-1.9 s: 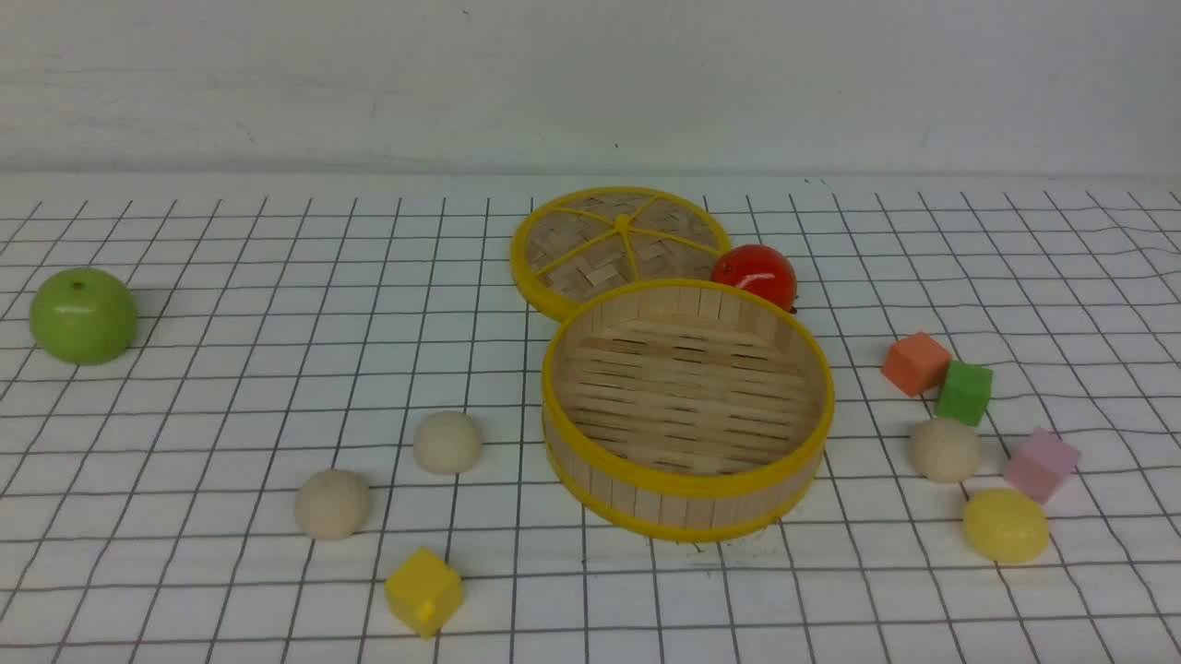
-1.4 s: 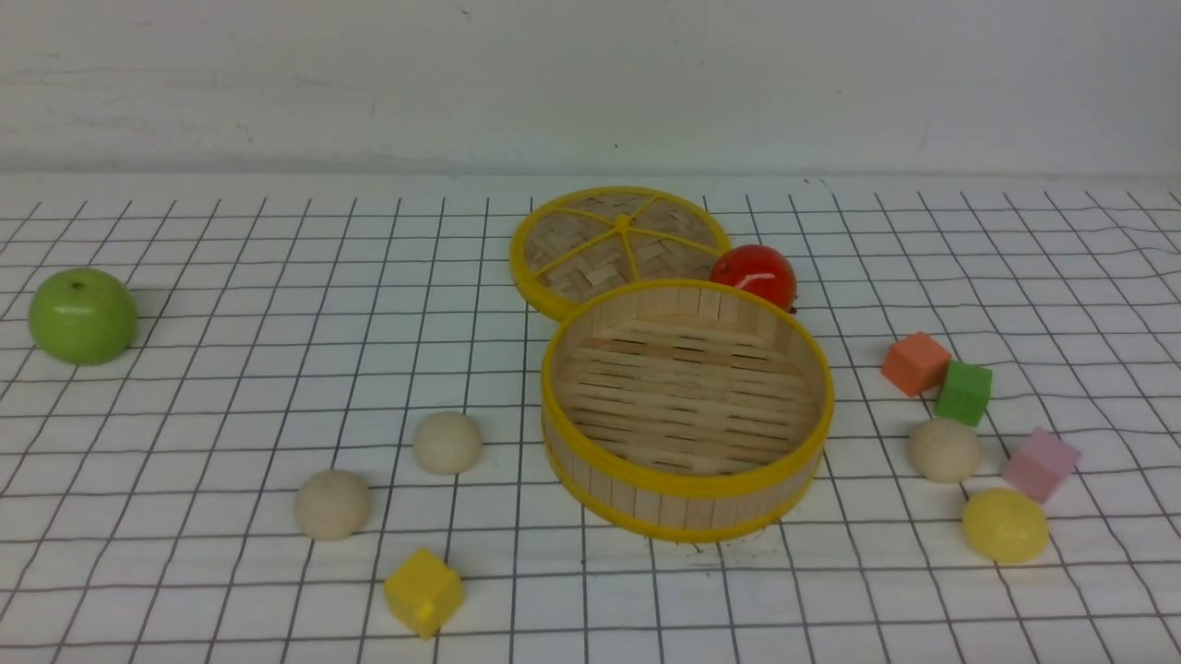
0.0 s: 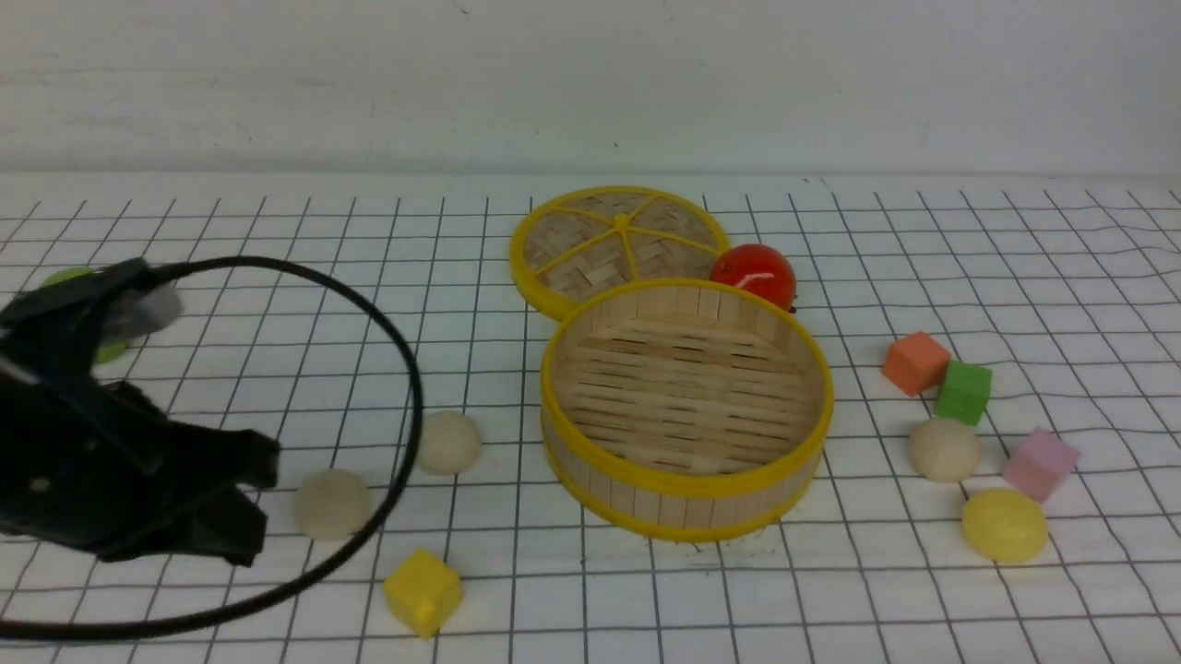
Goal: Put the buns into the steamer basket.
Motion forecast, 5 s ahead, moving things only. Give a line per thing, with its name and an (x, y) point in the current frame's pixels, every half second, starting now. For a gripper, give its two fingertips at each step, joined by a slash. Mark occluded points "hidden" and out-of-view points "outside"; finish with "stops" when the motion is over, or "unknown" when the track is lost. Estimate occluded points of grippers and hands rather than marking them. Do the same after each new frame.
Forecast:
white bun: (332, 504) (332, 504) (332, 504) (336, 502) (585, 361) (629, 419) stops
robot's left gripper: (250, 532)/(250, 532) (302, 475)/(315, 475) (312, 476)/(358, 479) (342, 476)/(345, 476) (593, 335)/(593, 335) (639, 398)/(665, 404) (456, 327)/(494, 337) (448, 397)/(483, 406) (447, 413)/(483, 423) (451, 426)/(485, 435) (459, 414)/(459, 414)

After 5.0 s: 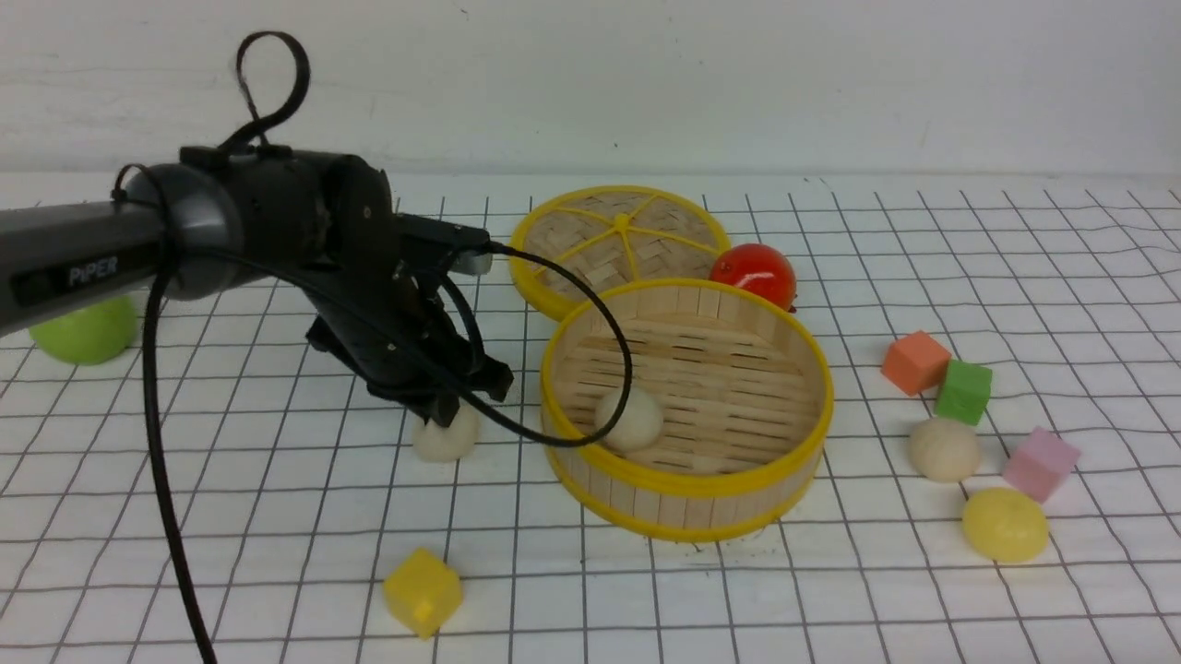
white bun: (445, 430) (605, 334) (638, 334) (655, 338) stops
robot's left gripper: (459, 414)/(459, 414) (601, 310)/(601, 310) (650, 314)/(655, 315) (601, 305)/(653, 316) (474, 171)/(474, 171) (135, 513)/(135, 513) (145, 639)/(145, 639) (152, 652)/(152, 652) stops
robot's right gripper: outside outside outside outside outside outside outside outside (1020, 536)/(1044, 540) (983, 493)/(1025, 499) (1002, 500)/(1006, 501)

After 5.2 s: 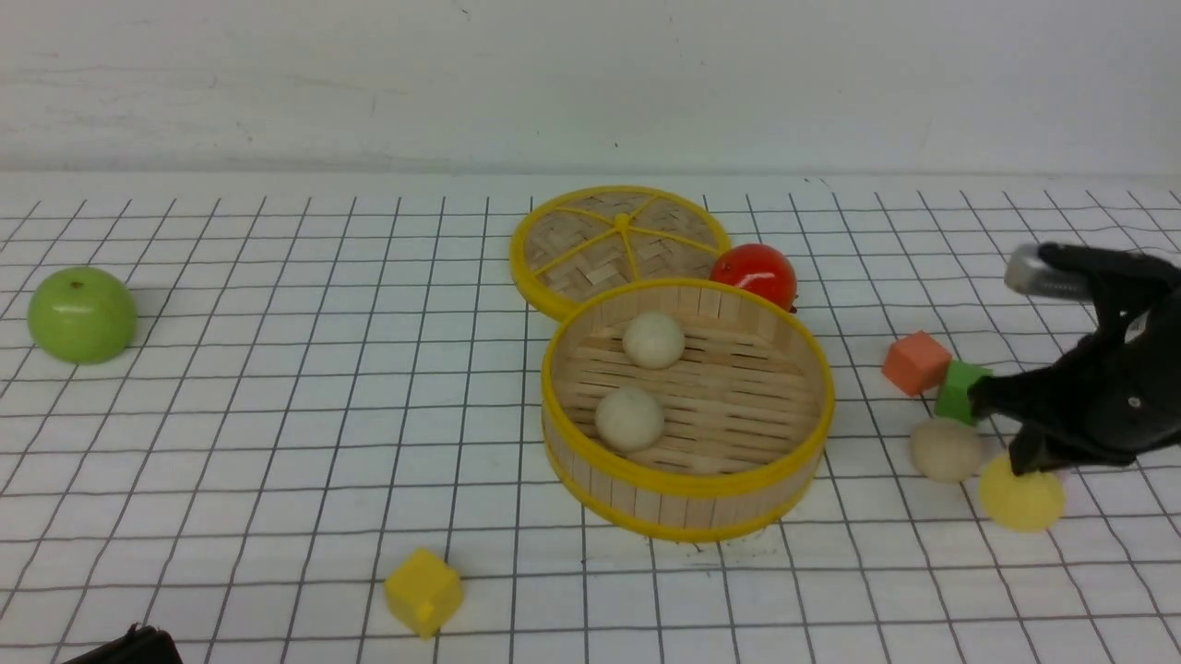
yellow bun: (1021, 492) (806, 373) (740, 352) stops
white bun: (945, 450) (945, 450) (945, 450) (945, 450) (945, 450) (905, 425) (854, 393) (775, 382) (731, 414) (723, 435) (723, 435)
robot's right gripper: (1013, 468)/(1015, 468) (769, 297)/(772, 297) (717, 335)/(748, 334) (922, 348)/(989, 339) (930, 389)/(976, 391) (913, 419)/(956, 420) (948, 412)/(952, 412) (760, 341)/(763, 342) (688, 397)/(736, 402) (871, 380)/(888, 379) outside

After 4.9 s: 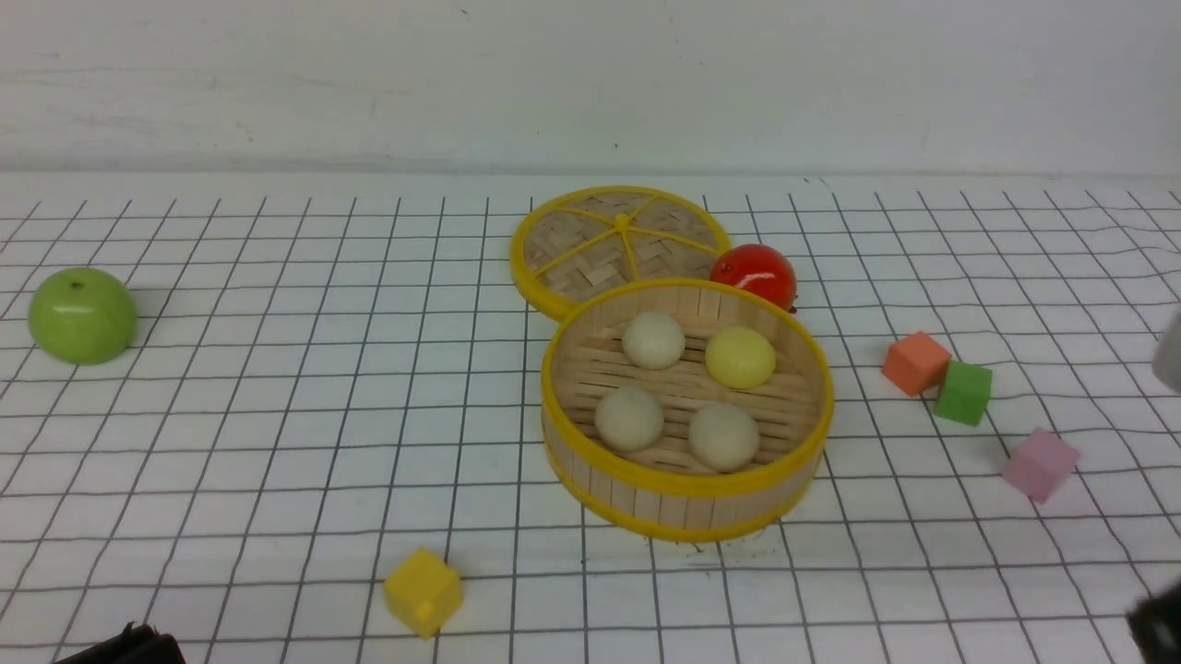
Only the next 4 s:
robot's left gripper: (148, 653)/(162, 660) (148, 653)/(163, 660) (147, 652)/(165, 661) (146, 652)/(166, 662) (145, 652)/(166, 662) (25, 590)/(25, 590) outside stops
robot's right gripper: (1126, 617)/(1126, 617) outside outside outside stops

